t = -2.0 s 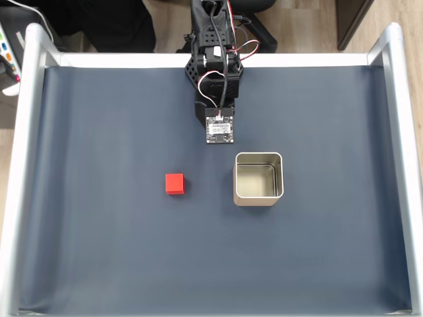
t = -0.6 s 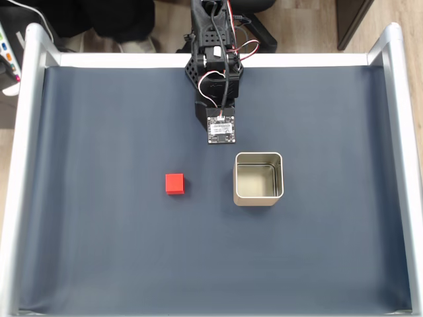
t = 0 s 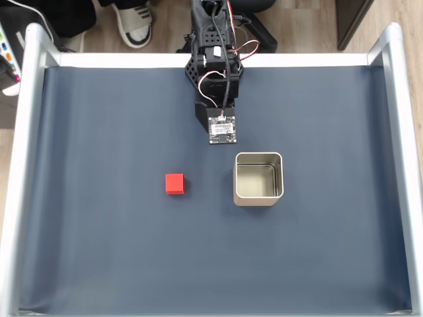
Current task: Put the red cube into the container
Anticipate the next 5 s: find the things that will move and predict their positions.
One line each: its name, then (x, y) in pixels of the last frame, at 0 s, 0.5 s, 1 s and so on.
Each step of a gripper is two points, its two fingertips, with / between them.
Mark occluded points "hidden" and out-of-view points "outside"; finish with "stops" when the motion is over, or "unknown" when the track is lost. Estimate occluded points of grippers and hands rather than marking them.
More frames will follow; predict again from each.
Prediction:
gripper: (212, 133)/(212, 133) (209, 157)/(209, 157) (196, 158)/(196, 158) (168, 158)/(170, 159) (165, 161)/(190, 166) (156, 180)/(183, 185) (157, 183)/(184, 186) (157, 187)/(185, 190) (163, 189)/(178, 191) (163, 189)/(175, 190) (164, 185)/(176, 187)

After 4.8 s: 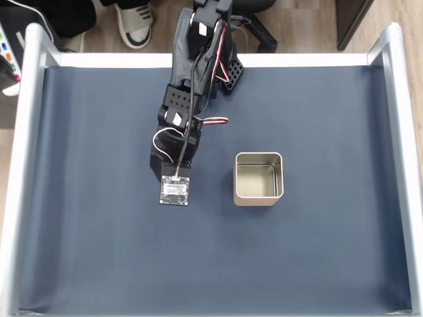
red cube: hidden (172, 181) (213, 166) (236, 164) (247, 171) (259, 177) stops
gripper: (165, 187)/(177, 188) (165, 181)/(177, 183) (198, 167)/(212, 167) (245, 167)/(258, 164) (250, 178)/(263, 175) (253, 182)/(266, 179) (253, 182)/(269, 179) (252, 181)/(273, 176) (253, 181)/(264, 179) (247, 180)/(247, 180) (210, 163)/(210, 163)

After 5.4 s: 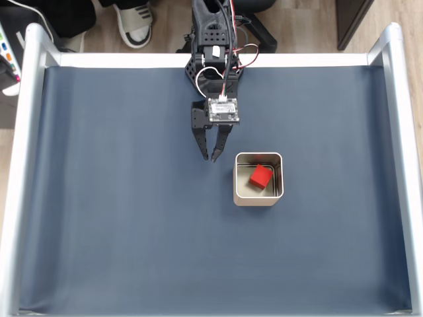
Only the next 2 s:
gripper: (210, 162)/(210, 162) (211, 150)/(212, 150) (211, 133)/(211, 133) stops

